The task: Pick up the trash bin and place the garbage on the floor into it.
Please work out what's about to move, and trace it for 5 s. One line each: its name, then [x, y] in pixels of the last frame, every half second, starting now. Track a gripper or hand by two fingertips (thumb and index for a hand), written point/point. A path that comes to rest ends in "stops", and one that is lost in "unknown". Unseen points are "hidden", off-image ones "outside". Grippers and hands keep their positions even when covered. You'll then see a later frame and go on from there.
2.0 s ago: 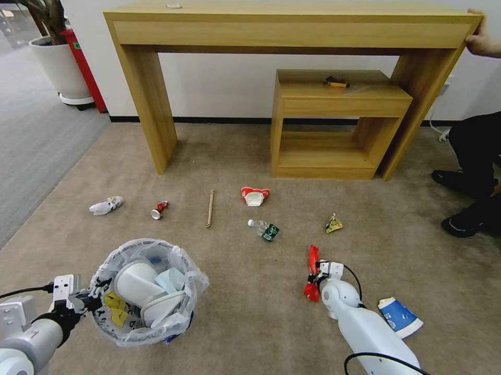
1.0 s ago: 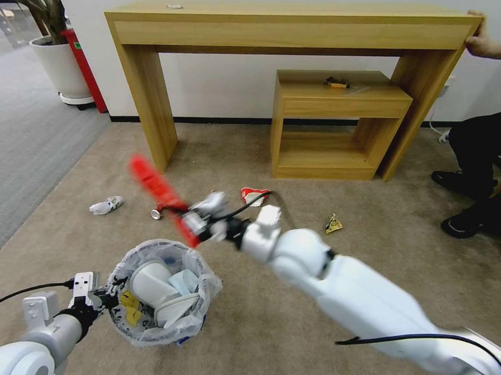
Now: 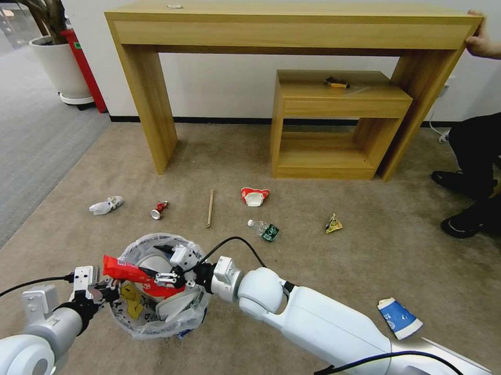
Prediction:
trash bin with white liner: [159, 286] [148, 292] [150, 299] [149, 306] [149, 309] [149, 310] [149, 311] [151, 310] [153, 308] stops
long red wrapper: [142, 278] [131, 284] [131, 290] [130, 297] [131, 299] [131, 300] [132, 301] [134, 300] [137, 298] stops
flattened blue paper cup: [400, 317] hidden [400, 317] [395, 319] [381, 319] [364, 319] [348, 318] stops
crumpled white plastic bag: [106, 205] [106, 205] [106, 205] [101, 205] [92, 206] [81, 206] [70, 206] stops
crushed red can: [160, 210] [160, 210] [160, 210] [155, 210] [145, 210] [134, 211] [123, 211] stops
wooden stick: [211, 209] [211, 209] [211, 209] [206, 209] [196, 209] [186, 209] [175, 209] stops
hand on the left: [467, 40]/[468, 11] [467, 40]/[469, 11] [466, 40]/[468, 11] [460, 41]/[462, 12] [447, 41]/[448, 12] [432, 40]/[434, 11] [417, 40]/[419, 11] stops
robot's left gripper: [127, 273]/[127, 273] [109, 282]/[109, 282] [113, 287]/[113, 287] [112, 293]/[112, 293] [113, 299]/[113, 299] [111, 302]/[111, 302] [112, 298]/[113, 298] [114, 296]/[115, 296] [117, 294]/[117, 294] stops
robot's right gripper: [157, 246]/[142, 269] [245, 207]/[217, 227] [333, 240]/[305, 251] [352, 259]/[322, 270] [372, 291]/[342, 299] [359, 312]/[332, 318] [348, 313]/[321, 317] [354, 315]/[334, 317] [353, 316]/[348, 316] [356, 316]/[356, 316] [351, 316]/[340, 319]

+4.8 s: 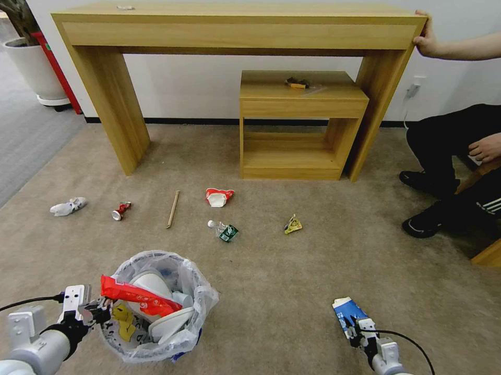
trash bin with white liner: [157, 306] [154, 306] [153, 304] [154, 302] [156, 301] [158, 296] [161, 291] [165, 282] [169, 279] [169, 278] [160, 286]
long red wrapper: [141, 296] [139, 297] [136, 295] [138, 293] [140, 291] [143, 287] [145, 282] [149, 273] [156, 271] [150, 274] [139, 282]
flattened blue paper cup: [350, 317] [349, 317] [349, 316] [352, 315] [355, 313] [332, 275] [292, 214] [204, 212] [177, 255] [182, 269] [173, 276]
robot's left gripper: [120, 292]/[120, 292] [118, 292]/[119, 292] [117, 290]/[117, 290] [119, 288]/[119, 288] [120, 286]/[120, 286] [122, 282]/[122, 282] [125, 279]/[125, 279] [131, 270]/[131, 270] [140, 267]/[140, 267] [139, 266]/[139, 266] [124, 282]/[124, 282]
robot's right gripper: [352, 317]/[346, 318] [357, 314]/[336, 318] [357, 314]/[332, 319] [350, 317]/[339, 319] [347, 319]/[345, 319] [354, 306]/[353, 306] [325, 219]/[325, 219] [209, 223]/[209, 223] [178, 261]/[177, 262] [183, 246]/[169, 266] [270, 211]/[243, 228]

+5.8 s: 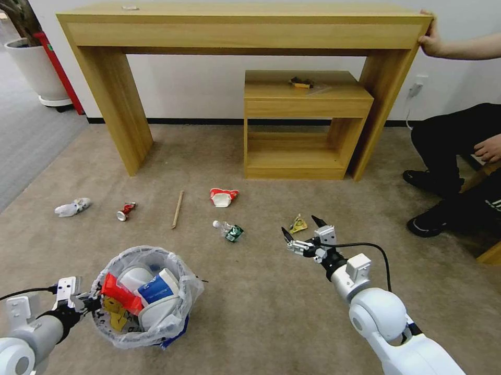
trash bin with white liner: [145, 298] [142, 302] [142, 301] [145, 298] [145, 299] [133, 291] [131, 285] [133, 286] [137, 286] stops
long red wrapper: [122, 294] [121, 299] [121, 298] [123, 296] [123, 298] [111, 290] [109, 286] [111, 287] [114, 288] stops
flattened blue paper cup: [159, 288] [157, 292] [157, 291] [159, 289] [159, 291] [147, 282] [146, 277] [148, 278] [151, 278] stops
crumpled white plastic bag: [73, 207] [107, 207] [150, 216] [196, 231] [222, 252] [225, 257] [225, 257] [224, 257] [225, 256] [230, 251] [234, 239]
crushed red can: [126, 212] [160, 212] [206, 222] [255, 237] [287, 257] [290, 263] [290, 262] [290, 262] [290, 262] [290, 262] hidden
wooden stick: [178, 209] [211, 210] [258, 220] [309, 235] [343, 255] [349, 261] stops
hand on the left: [419, 40]/[421, 10] [469, 41]/[470, 12] outside outside outside outside outside outside outside outside outside
robot's left gripper: [111, 286]/[111, 286] [110, 290]/[110, 290] [109, 289]/[110, 289] [111, 287]/[111, 287] [111, 287]/[111, 287] [94, 280]/[94, 280] [97, 276]/[97, 276] [97, 276]/[97, 276] [101, 276]/[101, 276] stops
robot's right gripper: [313, 217]/[283, 229] [304, 222]/[275, 235] [305, 223]/[276, 236] [307, 224]/[278, 235] [304, 228]/[276, 239] [277, 238]/[252, 244] [261, 242]/[238, 249] [241, 247]/[220, 255] [236, 253]/[215, 260] [238, 253]/[226, 257] [233, 252]/[232, 253]

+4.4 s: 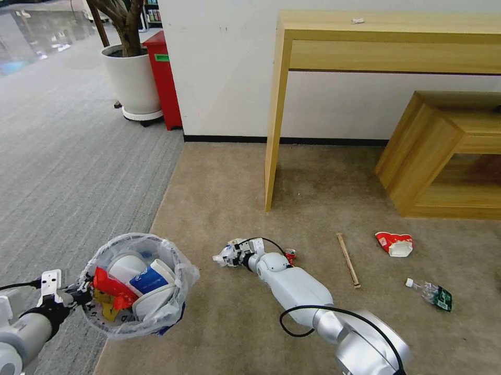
trash bin with white liner: [138, 286] [139, 286] [140, 285] [146, 283] [159, 279] [173, 275] [175, 274] [175, 275] [174, 282] [175, 285] [175, 286]
long red wrapper: [115, 288] [116, 290] [117, 292] [124, 292] [139, 286] [154, 281] [156, 280] [154, 281] [150, 287] stops
flattened blue paper cup: [153, 278] [154, 278] [154, 278] [161, 277] [176, 274] [191, 272] [194, 270] [194, 271] [191, 277] stops
crumpled white plastic bag: [229, 253] [233, 241] [237, 230] [229, 227] [204, 237] [179, 248] [176, 262] [176, 275] [173, 282] [173, 286] [174, 287]
robot's left gripper: [100, 275]/[101, 275] [100, 274]/[101, 274] [101, 275]/[101, 275] [111, 271]/[111, 271] [139, 258]/[139, 258] [148, 259]/[148, 259] [148, 259]/[148, 259] [144, 261]/[144, 261] [141, 268]/[141, 268] stops
robot's right gripper: [239, 253]/[224, 257] [234, 253]/[230, 254] [236, 242]/[236, 242] [240, 202]/[240, 202] [204, 192]/[204, 192] [186, 250]/[186, 251] [194, 255]/[189, 263] [230, 225]/[208, 248] [297, 216]/[271, 226] [306, 244]/[282, 247] [303, 263]/[280, 262]

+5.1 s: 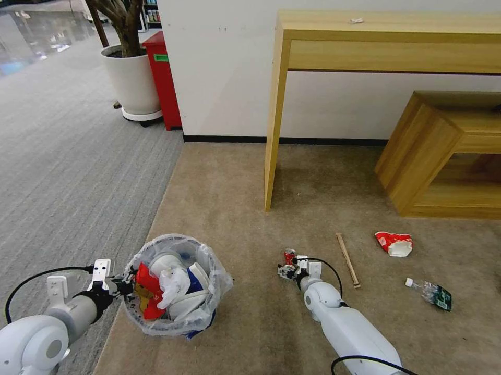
trash bin with white liner: [175, 286] [175, 285] [174, 284] [174, 282] [175, 280] [183, 279] [193, 278] [194, 280] [190, 278] [187, 280] [190, 285]
long red wrapper: [150, 291] [149, 290] [149, 288] [148, 287] [149, 285] [158, 283] [169, 281] [170, 282] [166, 281] [162, 284] [163, 289]
flattened blue paper cup: [193, 280] [191, 280] [190, 278] [189, 277] [192, 275] [200, 275] [211, 276] [212, 278] [208, 276] [205, 277] [208, 282]
crumpled white plastic bag: [174, 287] [173, 286] [172, 284] [172, 282] [173, 281] [182, 280] [193, 280] [194, 281] [188, 280] [182, 283] [185, 288]
crushed red can: [290, 262] [290, 262] [290, 262] [289, 262] [291, 247] [264, 213] [218, 189] [194, 241] [193, 253] [187, 257] [190, 262]
robot's left gripper: [143, 271]/[143, 271] [141, 270]/[142, 270] [141, 268]/[141, 268] [141, 266]/[141, 266] [142, 265]/[142, 265] [146, 261]/[146, 261] [164, 260]/[165, 260] [163, 260]/[163, 260] [163, 260]/[163, 260] [155, 264]/[155, 264] [157, 267]/[157, 267]
robot's right gripper: [303, 265]/[279, 264] [297, 264]/[279, 263] [291, 265]/[281, 264] [291, 266]/[282, 265] [292, 256]/[287, 255] [289, 201]/[286, 201] [208, 191]/[204, 193] [200, 242]/[194, 248] [217, 233]/[195, 255] [257, 190]/[226, 207] [327, 213]/[295, 223]

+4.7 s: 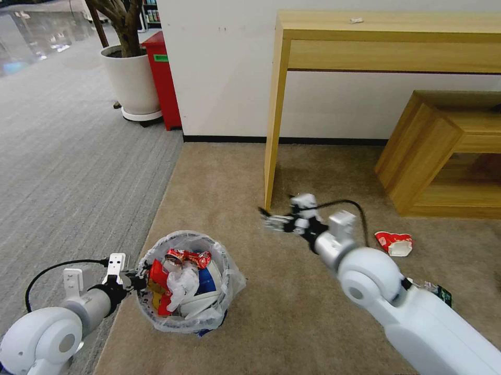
trash bin with white liner: [188, 282] [192, 287] [193, 291] [182, 292] [172, 293] [171, 292] [176, 290] [177, 289] [178, 289] [181, 289] [191, 290]
long red wrapper: [161, 287] [164, 291] [164, 295] [155, 297] [147, 299] [145, 297] [149, 296] [150, 296] [151, 295] [154, 295] [165, 294]
flattened blue paper cup: [206, 279] [210, 284] [211, 287] [199, 288] [190, 289] [188, 287] [193, 286] [194, 285] [195, 285] [199, 285] [208, 288]
crumpled white plastic bag: [182, 284] [186, 290] [186, 293] [176, 294] [167, 295] [165, 293] [170, 291] [171, 291] [173, 291] [175, 290] [186, 291]
crushed red can: [188, 259] [191, 263] [193, 266] [181, 266] [171, 267] [169, 265] [174, 264] [176, 264] [177, 263] [181, 262] [192, 263]
wooden stick: hidden [342, 260] [308, 260] [282, 260] [260, 260] [259, 260] [259, 260] [258, 261] [257, 260] [255, 246] [235, 190]
robot's left gripper: [156, 265]/[156, 265] [159, 268]/[159, 268] [160, 271]/[160, 271] [160, 271]/[160, 271] [138, 278]/[138, 278] [139, 277]/[139, 277] [143, 274]/[143, 274] [144, 274]/[144, 274] [145, 273]/[145, 273] [149, 272]/[149, 272] [157, 271]/[157, 271]
robot's right gripper: [293, 196]/[262, 208] [334, 221]/[302, 229] [334, 223]/[303, 230] [330, 232]/[300, 239] [287, 255]/[263, 260] [279, 268]/[257, 270] [268, 266]/[253, 269] [264, 269]/[254, 270] [259, 271]/[257, 272] [263, 259]/[262, 259] [246, 202]/[246, 203]

